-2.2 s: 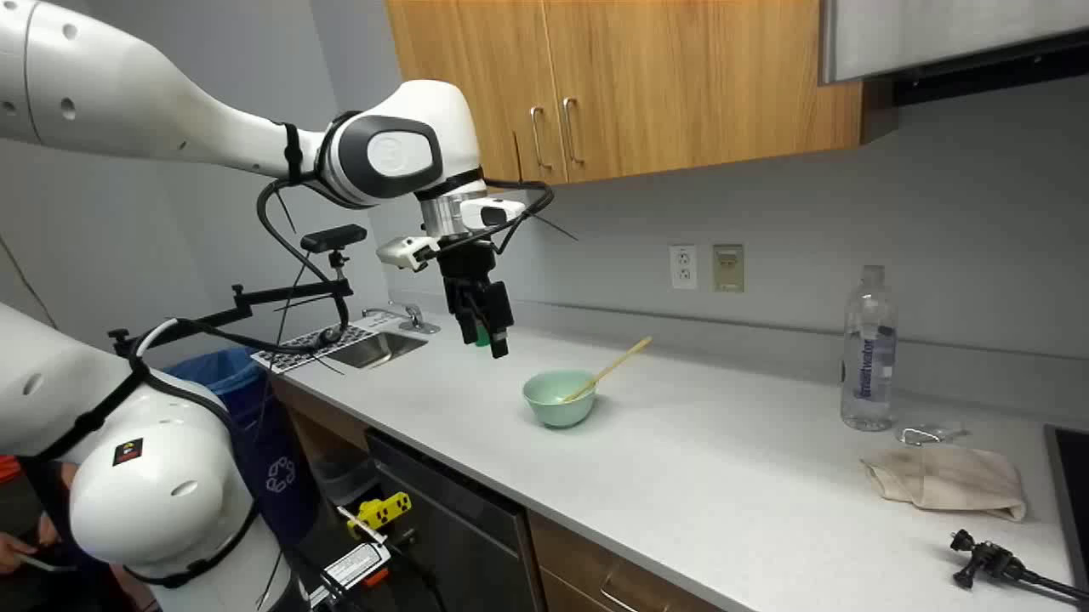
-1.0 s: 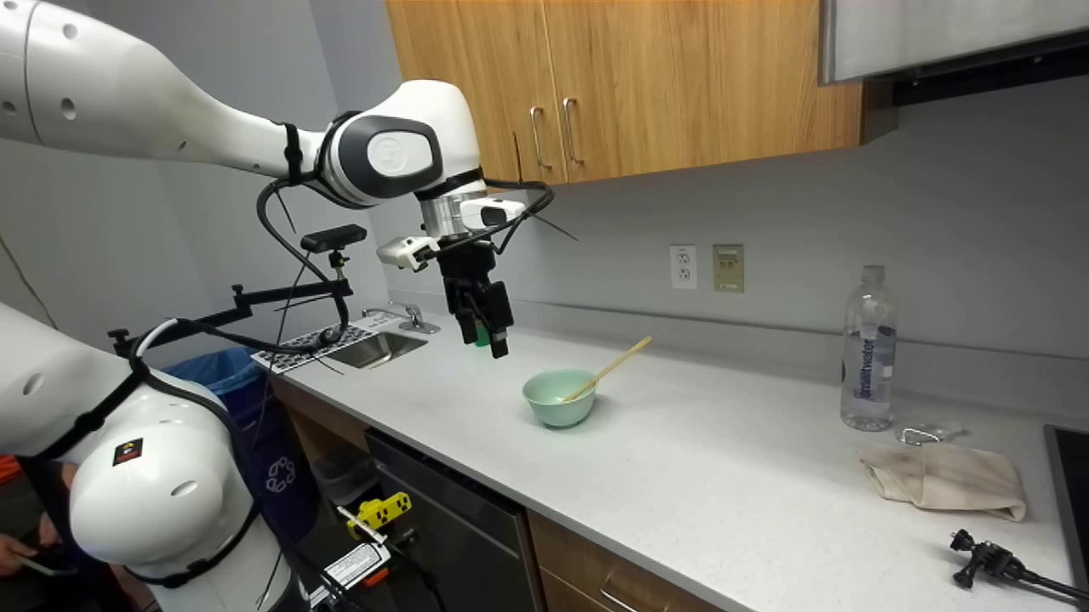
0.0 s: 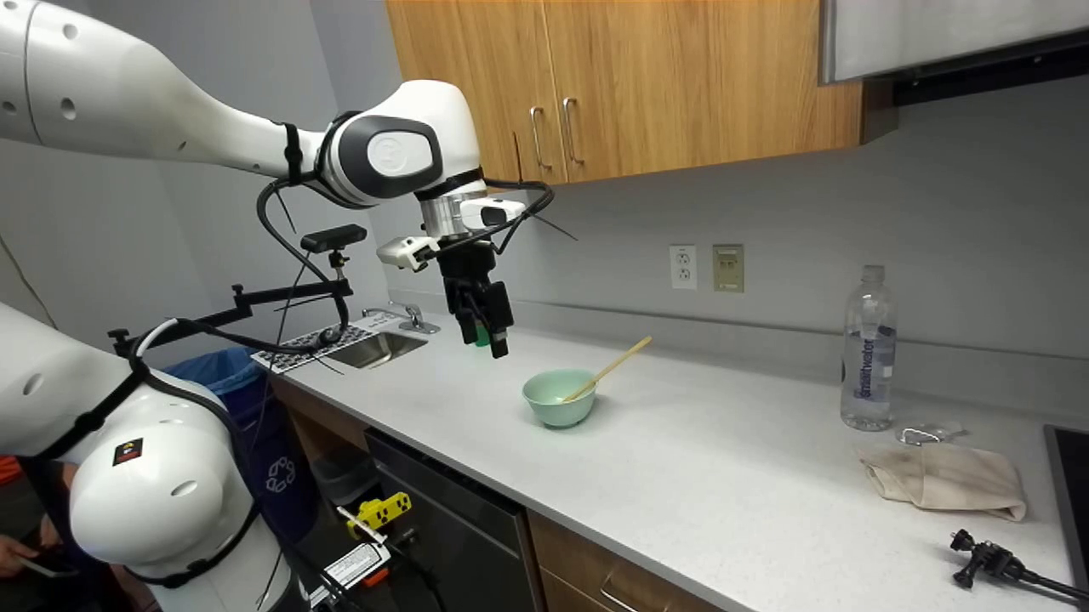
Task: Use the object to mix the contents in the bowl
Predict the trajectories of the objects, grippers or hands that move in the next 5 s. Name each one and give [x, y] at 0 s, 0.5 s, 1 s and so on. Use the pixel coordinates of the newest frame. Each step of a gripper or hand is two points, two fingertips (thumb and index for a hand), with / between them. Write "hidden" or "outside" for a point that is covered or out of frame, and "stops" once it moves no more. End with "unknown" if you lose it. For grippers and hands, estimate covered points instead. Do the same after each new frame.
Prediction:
human hand: [37, 553]/[24, 563] [35, 549]/[30, 554] [33, 546]/[36, 544] [33, 543]/[42, 542] [37, 546]/[44, 560] [37, 553]/[34, 566] [39, 554]/[25, 566] [39, 554]/[25, 566] [45, 531]/[51, 551] [53, 510]/[66, 531] [61, 492]/[75, 511]
gripper: [501, 355]/[474, 343] [501, 355]/[474, 343] [501, 355]/[474, 343] [507, 323]/[483, 316] [514, 314]/[491, 308] [520, 315]/[498, 308] [549, 316]/[531, 303] [552, 312]/[534, 299] [566, 320]/[555, 300] [591, 340]/[585, 316] [598, 352]/[592, 329]

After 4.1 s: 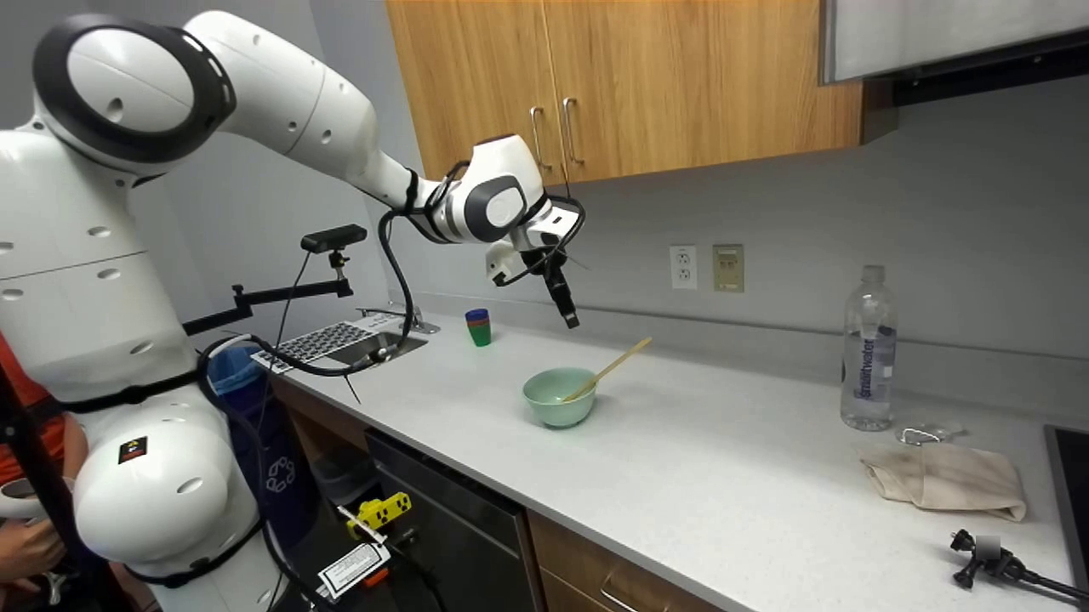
yellow spatula with wooden handle: [599, 376] [599, 376] [599, 376] [599, 376] [599, 376] [599, 376] [599, 376] [598, 372] [597, 366] [598, 354] [596, 352]
human hand: [48, 524]/[60, 546] [55, 505]/[69, 526] [63, 487]/[77, 506] [68, 473]/[84, 492] [68, 473]/[85, 491] [71, 477]/[87, 494] [71, 466]/[89, 481] [52, 517]/[51, 530] [37, 554]/[24, 566] stops
gripper: [575, 325]/[566, 304] [591, 338]/[585, 315] [606, 359]/[601, 336] [629, 349]/[624, 326] [634, 354]/[629, 331] [640, 367]/[634, 345] [641, 361]/[638, 351] [642, 355]/[641, 351] [641, 337]/[639, 334] [635, 313]/[634, 310] [628, 313]/[626, 310]

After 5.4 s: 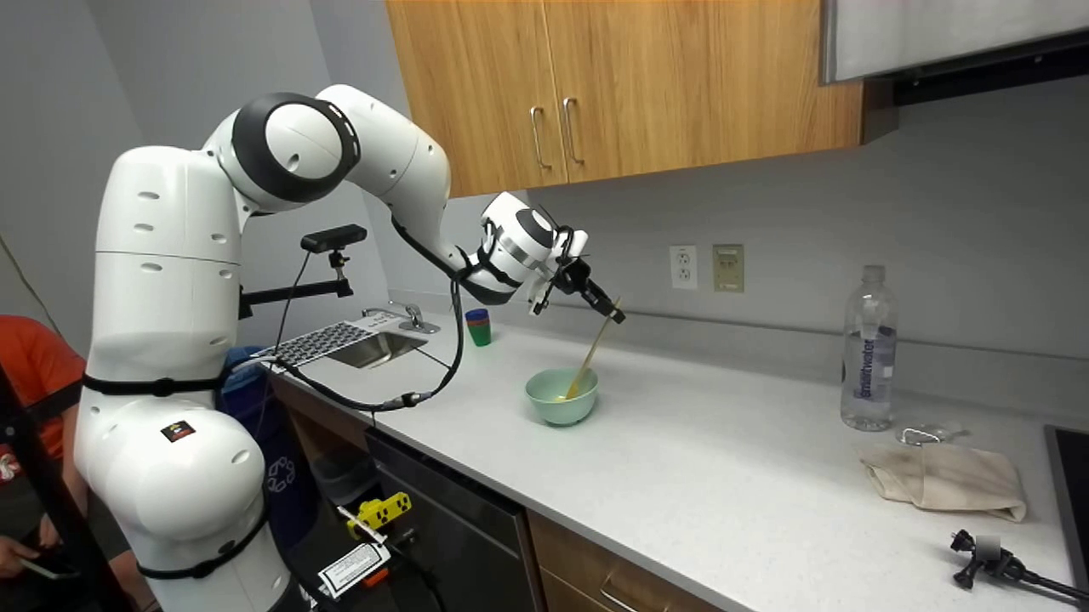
mint green bowl: [561, 396] [562, 396] [563, 396] [563, 396] [563, 396] [546, 397] [537, 398] stops
yellow spatula with wooden handle: [589, 357] [595, 354] [601, 352] [601, 351] [602, 350] [578, 358] [568, 355] [571, 345] [565, 348] [558, 356] [563, 357]
gripper: [622, 319]/[620, 316] [633, 311]/[631, 309] [628, 312]/[626, 310] [617, 317]/[615, 315] [628, 310]/[625, 308] [614, 322]/[611, 320] [589, 318]/[586, 316] [608, 301]/[606, 298] [600, 308]/[598, 305] [596, 318]/[594, 315] [592, 318]/[590, 315]

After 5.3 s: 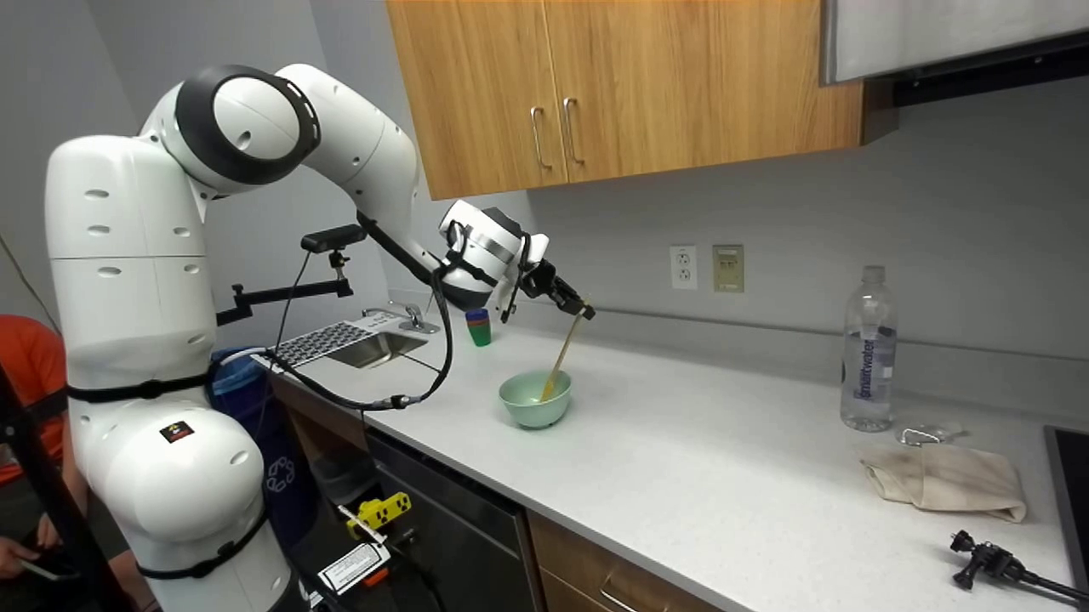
yellow spatula with wooden handle: [561, 357] [570, 354] [567, 352] [572, 354] [578, 354] [588, 348] [571, 354] [565, 358] [581, 356] [570, 358] [569, 355]
gripper: [591, 315]/[590, 312] [596, 308]/[595, 305] [591, 308]/[590, 306] [586, 322]/[584, 319] [610, 309]/[608, 306] [616, 304]/[614, 301] [600, 320]/[598, 317] [595, 325]/[593, 322] [614, 315]/[612, 312] [601, 326]/[599, 323] [595, 326]/[592, 324]

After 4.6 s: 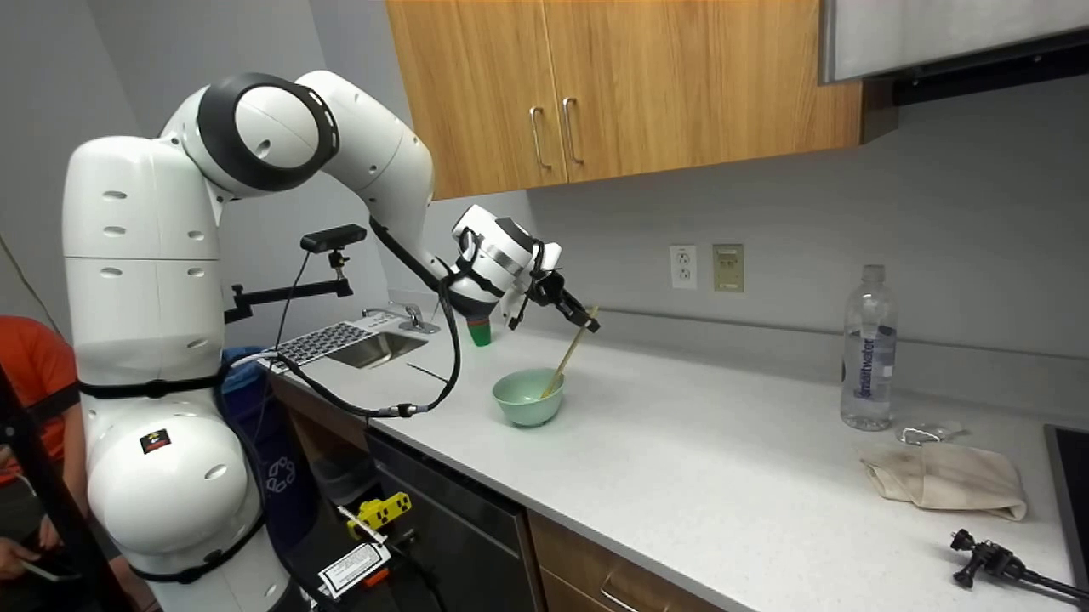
mint green bowl: [528, 396] [533, 398] [538, 400] [538, 400] [539, 400] [543, 400] stops
gripper: [596, 328]/[594, 325] [596, 322]/[594, 319] [598, 308]/[597, 306] [589, 315]/[587, 313] [599, 317]/[598, 315] [607, 301]/[605, 299] [599, 311]/[598, 308] [594, 327]/[593, 324] [604, 317]/[603, 314] [601, 315]/[599, 312] [592, 324]/[590, 321]

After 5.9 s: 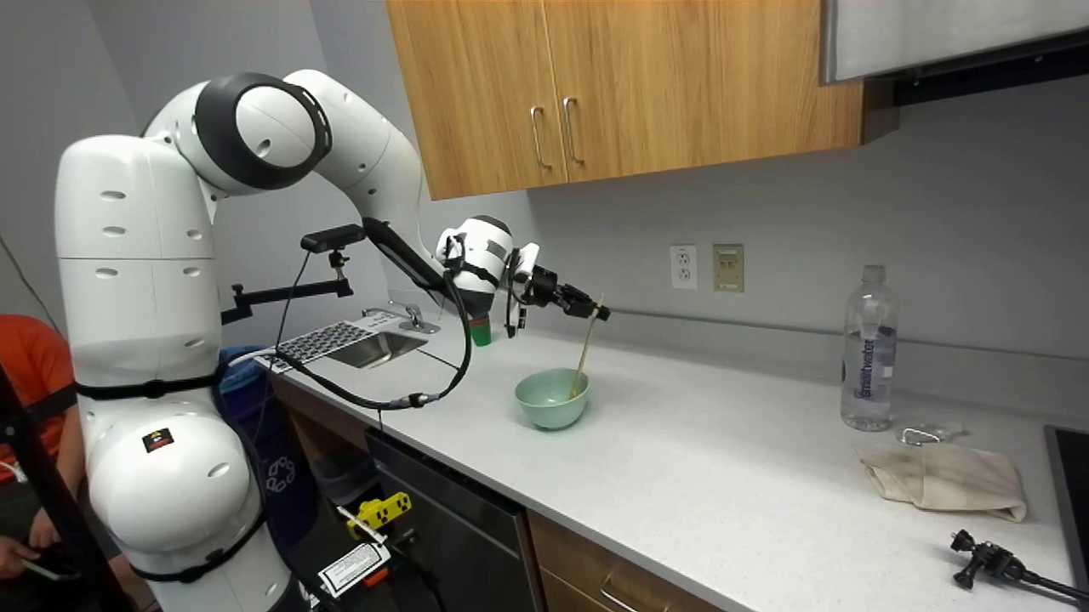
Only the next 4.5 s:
mint green bowl: [551, 398] [532, 398] stops
yellow spatula with wooden handle: [584, 354] [559, 354] [550, 357] [557, 362] [564, 358] [557, 366] [560, 379] stops
gripper: [607, 315]/[606, 312] [592, 315]/[590, 312] [580, 319]/[577, 316] [590, 323]/[588, 320] [597, 321]/[595, 318] [593, 330]/[591, 326] [590, 336]/[586, 322] [580, 339]/[574, 320] [566, 337]/[558, 319] [553, 322]/[543, 306]

